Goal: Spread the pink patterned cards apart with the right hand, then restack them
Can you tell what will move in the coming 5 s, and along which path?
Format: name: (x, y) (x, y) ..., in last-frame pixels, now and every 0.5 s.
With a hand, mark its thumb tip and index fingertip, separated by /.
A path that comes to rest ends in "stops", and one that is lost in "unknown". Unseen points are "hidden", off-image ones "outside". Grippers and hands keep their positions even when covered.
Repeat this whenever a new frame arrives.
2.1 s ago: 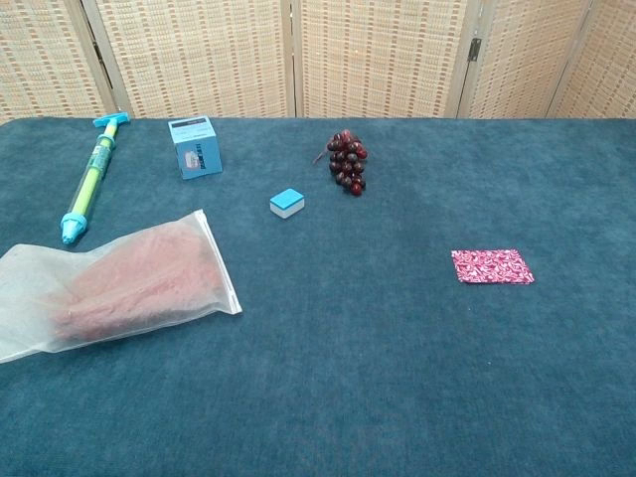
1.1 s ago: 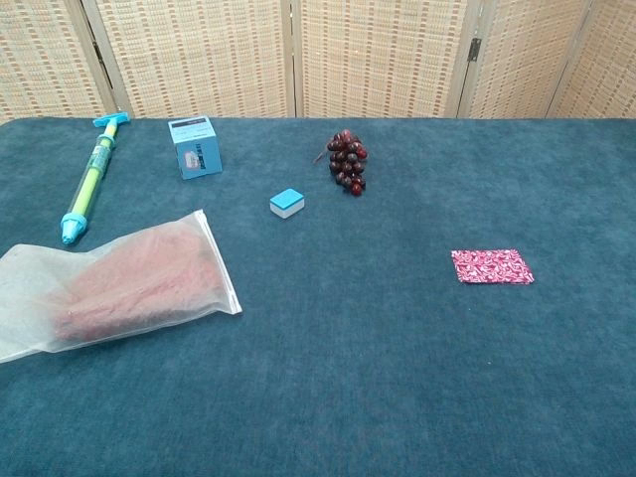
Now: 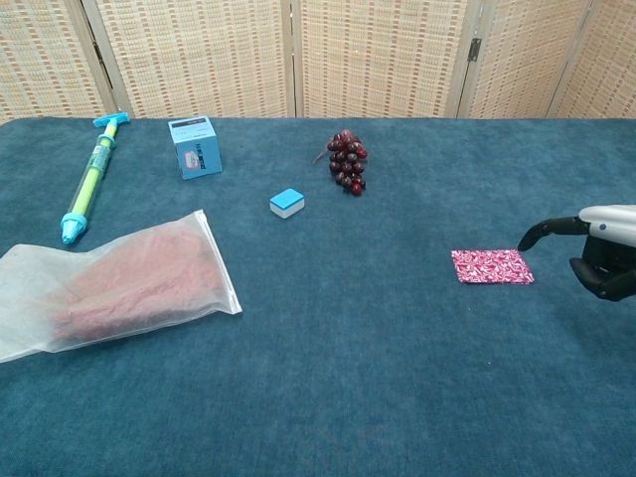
pink patterned card: (492, 266) (492, 266) (501, 277) (521, 307) (523, 310) (524, 316) stops
pink patterned card: (492, 267) (492, 267) (492, 267) (492, 267) (492, 267) (492, 267) (492, 267) (492, 267) (508, 269) (541, 271) (558, 272)
right robot hand: (573, 261)/(521, 248) (541, 263)/(495, 252) (544, 282)/(497, 272) (574, 312)/(520, 299) (585, 310)/(530, 296) (576, 310)/(522, 297) (556, 272)/(508, 260) (546, 275)/(502, 265) (548, 280)/(503, 270) (583, 281)/(535, 270) (597, 281)/(547, 270)

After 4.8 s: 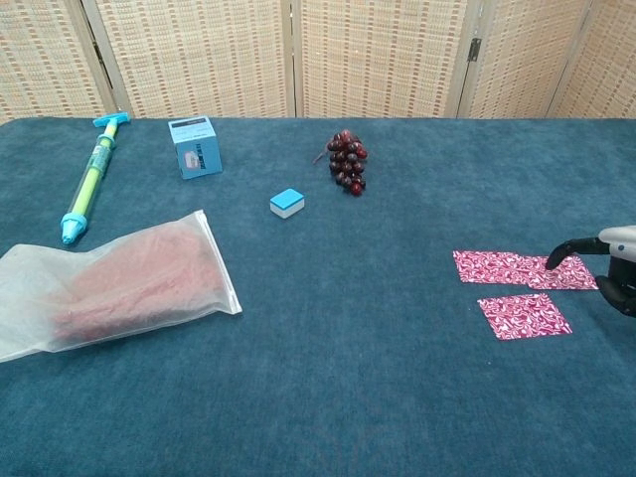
pink patterned card: (555, 272) (561, 272) (571, 273) stops
right robot hand: (598, 279)/(549, 267) (594, 284)/(545, 274) (598, 273)/(548, 260) (559, 249)/(512, 239) (547, 230)/(503, 224) (524, 252)/(502, 218) (528, 278)/(508, 229) (525, 286)/(499, 239) (514, 289)/(491, 246) (513, 290)/(492, 251) (515, 288)/(496, 252)

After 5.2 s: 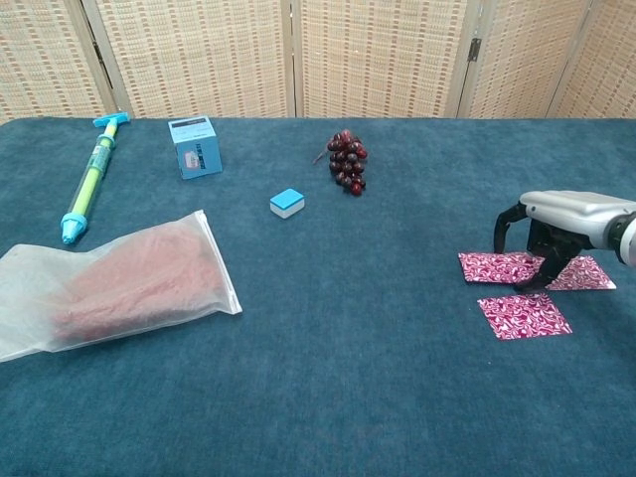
pink patterned card: (498, 267) (515, 265) (525, 300) (523, 313) stops
right robot hand: (517, 287)/(499, 252) (529, 281)/(508, 252) (548, 316)/(521, 281) (547, 330)/(520, 292) (549, 331)/(518, 289) (565, 315)/(532, 268) (583, 290)/(553, 245) (586, 291)/(560, 249) stops

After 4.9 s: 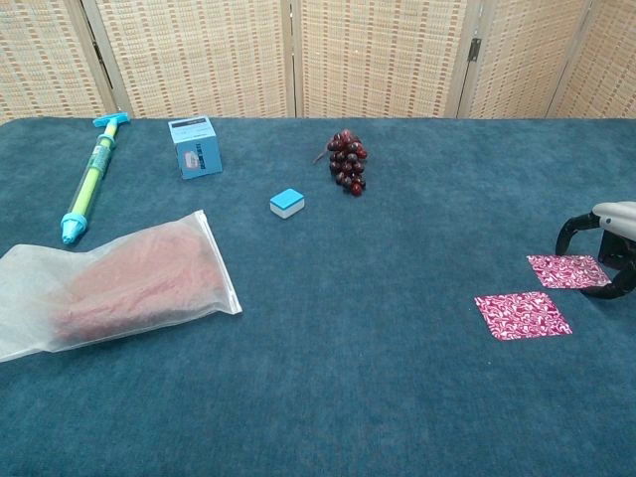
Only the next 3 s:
pink patterned card: (569, 271) (564, 269) (535, 294) (524, 313) (529, 316) stops
right robot hand: (582, 290)/(558, 254) (580, 287)/(557, 250) (554, 313)/(523, 271) (546, 331)/(511, 289) (552, 330)/(515, 285) (572, 291)/(539, 243) (634, 204)/(623, 156)

